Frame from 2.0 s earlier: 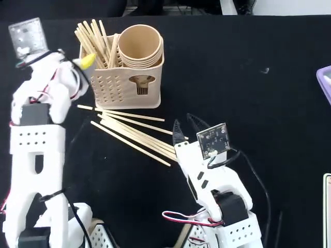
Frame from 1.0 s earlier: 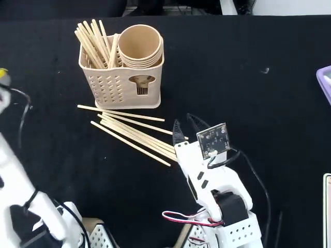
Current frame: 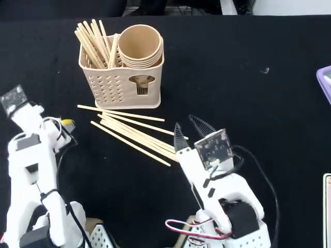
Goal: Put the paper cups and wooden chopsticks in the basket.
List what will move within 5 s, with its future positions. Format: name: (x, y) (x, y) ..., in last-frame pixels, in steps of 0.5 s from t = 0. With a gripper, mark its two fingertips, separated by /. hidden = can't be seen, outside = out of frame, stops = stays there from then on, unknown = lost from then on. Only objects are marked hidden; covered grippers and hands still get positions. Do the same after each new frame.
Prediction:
wooden chopstick: (130, 144) (130, 144) (130, 144) (130, 144) (129, 145) (123, 149) (131, 144) (129, 148) stops
wooden chopstick: (138, 134) (138, 134) (138, 134) (138, 134) (138, 134) (138, 134) (138, 134) (137, 135) (138, 141) (139, 147) (139, 148)
wooden chopstick: (140, 142) (140, 142) (140, 142) (140, 142) (140, 142) (140, 142) (140, 142) (140, 143) (141, 149) (145, 157) (147, 162)
wooden chopstick: (142, 139) (142, 139) (142, 139) (142, 139) (142, 139) (142, 139) (142, 139) (141, 141) (142, 149) (146, 160) (149, 165)
wooden chopstick: (143, 134) (143, 134) (143, 134) (143, 134) (143, 134) (143, 134) (143, 134) (143, 135) (141, 140) (139, 147) (140, 149)
wooden chopstick: (147, 139) (147, 139) (147, 139) (147, 139) (147, 139) (147, 139) (147, 139) (146, 141) (146, 145) (148, 151) (149, 154)
right gripper: (177, 122)/(189, 115) (169, 124)/(181, 115) (145, 151)/(155, 139) (143, 156)/(151, 143) (147, 154)/(152, 145) (150, 157)/(152, 153) (152, 154)/(156, 147) (148, 153)/(154, 140) (150, 154)/(154, 145) (153, 161)/(157, 153) (152, 163)/(156, 154)

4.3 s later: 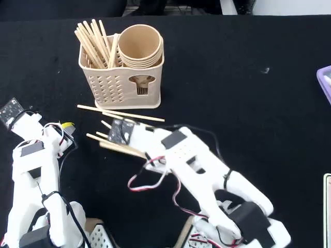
wooden chopstick: (144, 156) (147, 160) (149, 165) (151, 168) (151, 169) (150, 167) (148, 156) (158, 149) (160, 145) stops
wooden chopstick: (145, 158) (148, 163) (151, 168) (154, 173) (154, 173) (154, 172) (160, 163) (175, 157) (179, 151) (181, 149) (181, 149)
wooden chopstick: (139, 146) (140, 148) (141, 150) (142, 151) (142, 152) (143, 155) (153, 159) (171, 157) (173, 158) stops
wooden chopstick: (147, 150) (149, 153) (150, 156) (151, 158) (151, 158) (152, 161) (160, 160) (175, 161) (177, 162) stops
right gripper: (153, 160)/(157, 152) (152, 162)/(157, 153) (151, 165)/(156, 154) (149, 168)/(155, 155) (145, 173)/(152, 157) (148, 172)/(152, 161) (156, 163)/(159, 158) (171, 160)/(174, 152) (173, 157)/(178, 148) (175, 156)/(182, 143) (185, 151)/(187, 147)

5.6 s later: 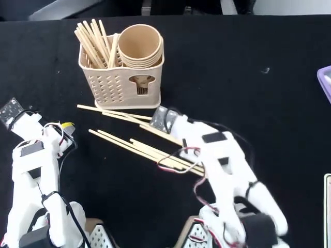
wooden chopstick: (140, 149) (140, 149) (140, 149) (140, 149) (140, 149) (140, 149) (140, 149) (140, 149) (140, 149) (141, 148) (145, 138)
wooden chopstick: (165, 133) (142, 129) (118, 69) (97, 25) (85, 18) (82, 28) (80, 37) (94, 72) stops
wooden chopstick: (182, 144) (160, 142) (129, 81) (102, 36) (89, 25) (87, 32) (85, 43) (117, 76) stops
right gripper: (184, 146)/(186, 142) (159, 144)/(163, 140) (129, 91)/(136, 86) (100, 44)/(108, 38) (80, 20)/(87, 14) (84, 43)/(93, 39) (87, 50)/(100, 43) (96, 48)/(116, 32) (143, 141)/(159, 127) (153, 158)/(163, 143) (161, 152)/(165, 146)

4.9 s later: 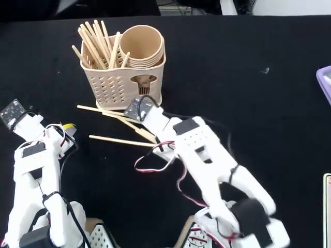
wooden chopstick: (133, 143) (128, 154) stops
wooden chopstick: (147, 135) (131, 152) (135, 153) (135, 153) (135, 152) (135, 151) (128, 134) (118, 100) (97, 51) (73, 19) (71, 12)
wooden chopstick: (174, 154) (160, 163) (160, 162) (160, 162) (160, 162) (160, 160) (154, 146) (144, 118) (121, 73) (93, 39) (85, 30)
wooden chopstick: (175, 157) (164, 168) stops
right gripper: (162, 150)/(166, 144) (152, 164)/(155, 158) (148, 162)/(152, 155) (148, 162)/(151, 155) (148, 160)/(151, 155) (148, 158)/(151, 154) (143, 143)/(147, 139) (133, 115)/(138, 109) (105, 64)/(112, 58) (68, 19)/(76, 15) (62, 7)/(69, 6)

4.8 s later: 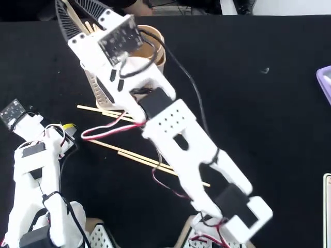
wooden chopstick: (146, 124) (146, 124) (146, 124) (146, 124) (146, 124) (146, 126) (145, 127) (143, 143) (134, 155) (136, 153) (144, 140)
wooden chopstick: (68, 8) (75, 18) (84, 30) (100, 45) (108, 51) stops
wooden chopstick: (84, 27) (88, 34) (91, 43) (95, 58) (96, 66) stops
right gripper: (57, 0)/(65, 0) (69, 17)/(76, 14) (78, 31)/(86, 25) (86, 43)/(99, 31) (116, 84)/(131, 71) (138, 107)/(146, 98) (159, 130)/(162, 125) (163, 152)/(164, 147) (161, 165)/(162, 161) (163, 165)/(165, 160) (172, 154)/(174, 150)

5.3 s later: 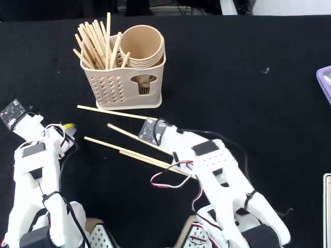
wooden chopstick: (150, 144) (137, 155) (132, 161) (129, 168) (127, 172) (125, 171) (126, 166) (125, 128) (101, 71) (94, 49) (87, 26)
wooden chopstick: (165, 167) (164, 170) (164, 171) (162, 173) (161, 175) (160, 177) (160, 174) (160, 148) (132, 104) (117, 76) (101, 48)
right gripper: (176, 158)/(178, 153) (166, 168)/(167, 163) (162, 172)/(163, 168) (158, 179)/(160, 174) (152, 181)/(155, 173) (148, 177)/(150, 172) (146, 173)/(148, 168) (141, 142)/(146, 136) (116, 93)/(124, 86) (103, 67)/(111, 60) (90, 40)/(98, 35)

